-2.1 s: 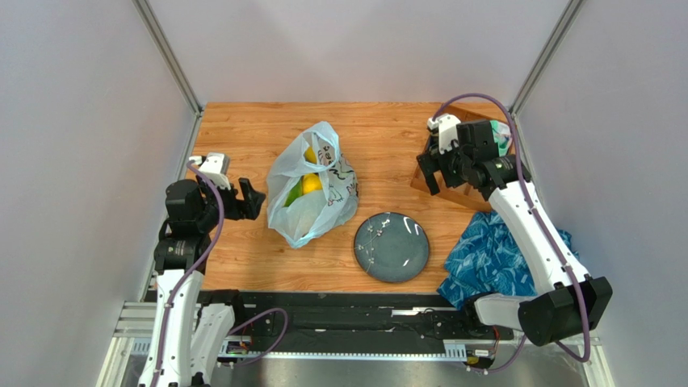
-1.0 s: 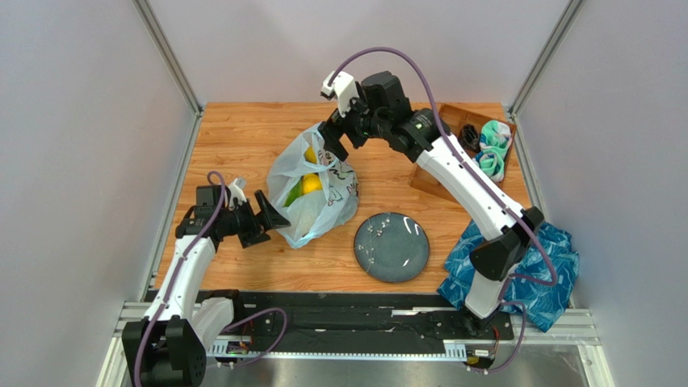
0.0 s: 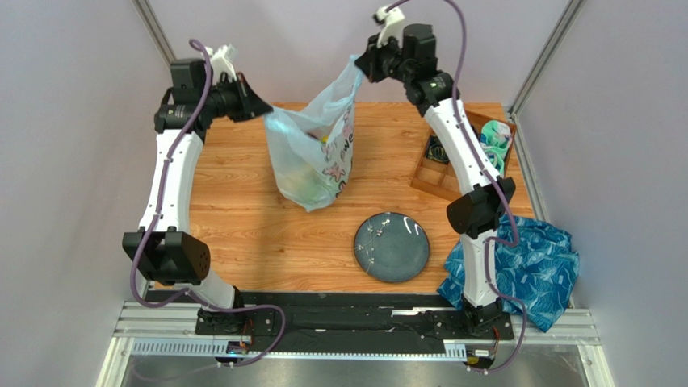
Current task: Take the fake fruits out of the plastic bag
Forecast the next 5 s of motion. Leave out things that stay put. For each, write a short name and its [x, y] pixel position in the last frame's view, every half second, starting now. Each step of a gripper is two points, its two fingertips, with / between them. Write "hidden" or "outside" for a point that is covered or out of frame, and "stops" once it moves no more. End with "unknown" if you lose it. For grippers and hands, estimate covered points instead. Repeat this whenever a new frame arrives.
light blue plastic bag: [313, 145] [329, 167] [333, 170] [334, 169] [335, 169] [335, 169] [331, 170] stops
robot's left gripper: [272, 109]/[272, 109] [291, 179]/[291, 179] [292, 192]/[292, 192] [298, 182]/[298, 182] [293, 172]/[300, 173] [292, 205]/[312, 199] [284, 206]/[305, 194] [264, 197]/[283, 183] [283, 172]/[300, 171] [319, 205]/[336, 207] [325, 194]/[341, 186]
robot's right gripper: [355, 63]/[355, 63] [392, 143]/[396, 142] [367, 157]/[379, 144] [335, 182]/[336, 179] [356, 156]/[359, 150] [359, 141]/[371, 127] [361, 151]/[375, 135] [362, 159]/[377, 145] [381, 161]/[392, 141] [378, 212]/[375, 187] [366, 209]/[358, 187]

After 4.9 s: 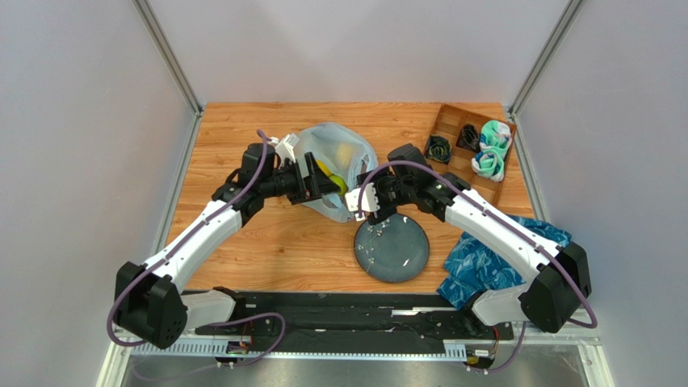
light blue plastic bag: [331, 172] [322, 167] [319, 123] [332, 178] [330, 181] [327, 182] [325, 184] [323, 190] [320, 195] [315, 192] [318, 185]
red watermelon slice: hidden [348, 177] hidden [340, 191] hidden hidden hidden hidden hidden [342, 193] [336, 204]
green pear: [337, 185] [338, 183] hidden [313, 192] [313, 192] [313, 193] [314, 195] [315, 200] stops
robot's left gripper: [322, 195]/[340, 188] [313, 168]/[313, 168] [288, 86]/[288, 86] [297, 217]/[297, 217] [299, 204]/[299, 204] [300, 210]/[300, 210] [299, 213]/[299, 213] [304, 230]/[304, 230] [306, 241]/[306, 241] [307, 232]/[307, 232] [308, 200]/[308, 200]
robot's right gripper: [369, 206]/[362, 182] [356, 160]/[356, 160] [374, 67]/[374, 67] [403, 190]/[408, 185] [353, 182]/[356, 173] [330, 196]/[331, 193] [334, 204]/[345, 193] [336, 207]/[352, 197] [348, 205]/[352, 202] [350, 201]/[351, 200] [351, 221]/[352, 220]

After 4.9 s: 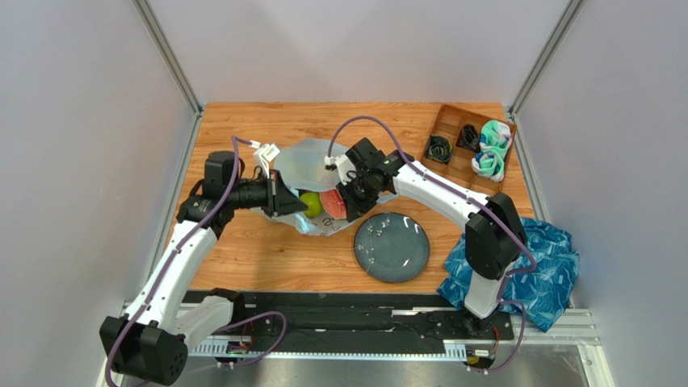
light blue plastic bag: [318, 185] [317, 184] [318, 184] [316, 186] [316, 188] [315, 202] [313, 211] [310, 212] [312, 212] [307, 209] [307, 208]
red watermelon slice: [334, 203] [352, 214] [393, 234] [398, 231] stops
green pear: [311, 204] [312, 200] [312, 202] [310, 204] [309, 206] [303, 215] [305, 223] [307, 223] [305, 226] [353, 230] [374, 239]
robot's left gripper: [308, 207]/[308, 207] [307, 190]/[307, 190] [305, 190]/[305, 190] [301, 197]/[301, 197] [294, 209]/[294, 209] [290, 228]/[290, 228] [288, 243]/[288, 243] [286, 245]/[286, 245] [287, 240]/[287, 240] [288, 235]/[288, 235] [282, 230]/[282, 230]
robot's right gripper: [350, 219]/[351, 218] [381, 229]/[381, 228] [424, 245]/[424, 244] [420, 248]/[420, 217] [340, 204]/[342, 196] [316, 236]/[318, 234] [304, 233]/[321, 215] [297, 230]/[316, 213] [300, 234]/[310, 217] [351, 242]/[353, 220] [386, 262]/[384, 241]

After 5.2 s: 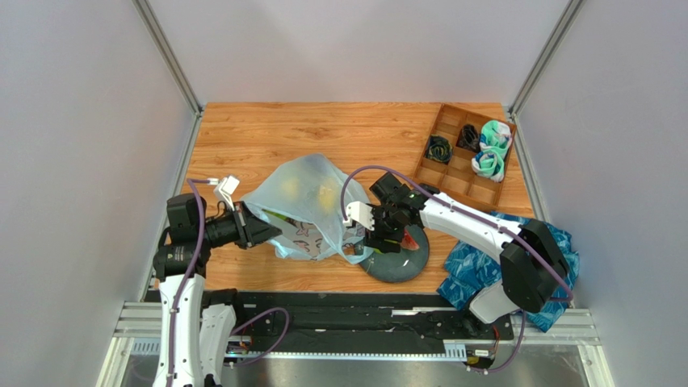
light blue plastic bag: [307, 208] [307, 205] [307, 202] [302, 216] [291, 225] [288, 228] [286, 236] [286, 235] [285, 228] [278, 226] [288, 234]
yellow pear: [291, 189] [290, 187] [270, 197] hidden hidden hidden hidden hidden [272, 228] [269, 225] hidden
robot's left gripper: [281, 230]/[281, 230] [279, 225]/[279, 225] [274, 213]/[274, 213] [270, 235]/[270, 235] [267, 247]/[267, 247] [269, 246]/[269, 246] [248, 231]/[248, 231] [262, 221]/[262, 221] [261, 232]/[261, 232] stops
robot's right gripper: [383, 251]/[383, 231] [381, 251]/[383, 221] [321, 229]/[323, 212] [289, 222]/[294, 213] [296, 235]/[300, 223] [285, 241]/[287, 237] [305, 278]/[306, 274] [289, 242]/[290, 237] [287, 204]/[287, 204] [275, 201]/[287, 185] [270, 236]/[274, 228]

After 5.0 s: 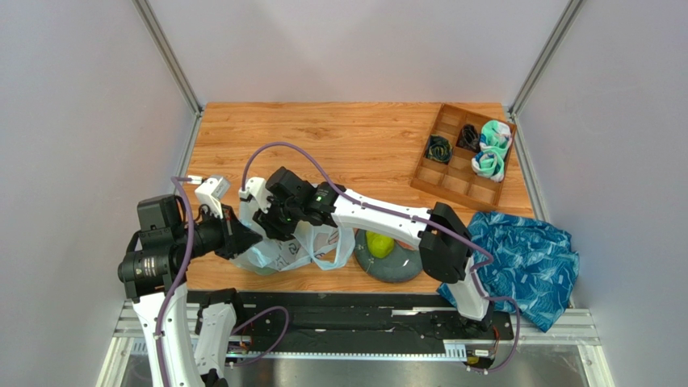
light blue plastic bag: [288, 234] [285, 233] [279, 232] [271, 230] [270, 228] [273, 226] [273, 228] [272, 228] [272, 228] [270, 226] [269, 223]
robot's left gripper: [261, 235]/[261, 235] [261, 232]/[261, 232] [260, 218]/[260, 218] [262, 216]/[262, 216] [265, 222]/[265, 222] [253, 211]/[253, 211] [254, 216]/[254, 216] [255, 213]/[255, 213] [265, 220]/[265, 220] [272, 226]/[272, 226] [269, 215]/[269, 215]
robot's right gripper: [270, 236]/[274, 227] [278, 243]/[279, 240] [269, 237]/[287, 219] [257, 231]/[279, 217] [269, 235]/[280, 226] [296, 202]/[302, 196] [278, 212]/[281, 208] [273, 240]/[275, 237] [265, 235]/[286, 228] [251, 230]/[263, 229] [284, 216]/[286, 216]

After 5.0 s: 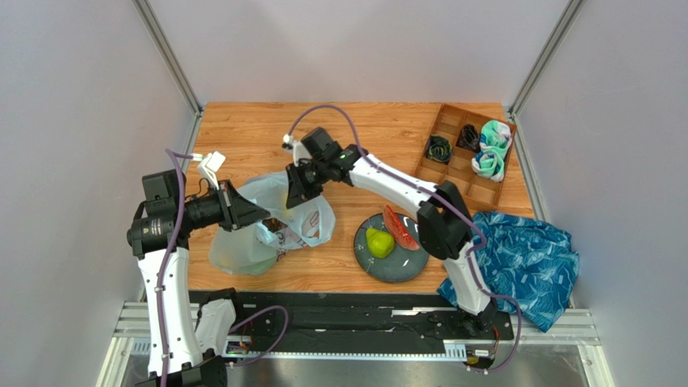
yellow pear: hidden hidden hidden hidden hidden [319, 213] [381, 243] [413, 255] [407, 252] stops
robot's left gripper: [269, 213]/[269, 213] [272, 213]/[272, 213] [269, 208]/[269, 208] [274, 221]/[274, 221] [271, 217]/[271, 217] [266, 195]/[266, 195] [265, 193]/[265, 193] [267, 197]/[267, 197] [268, 206]/[268, 206] [270, 221]/[270, 221] [259, 185]/[259, 185]
robot's right gripper: [287, 208]/[289, 208] [269, 235]/[277, 230] [271, 256]/[291, 242] [245, 249]/[268, 239] [256, 240]/[272, 231] [290, 209]/[301, 198] [401, 274]/[397, 252] [415, 272]/[408, 242] [387, 246]/[383, 211] [301, 195]/[314, 169] [302, 171]/[302, 171]

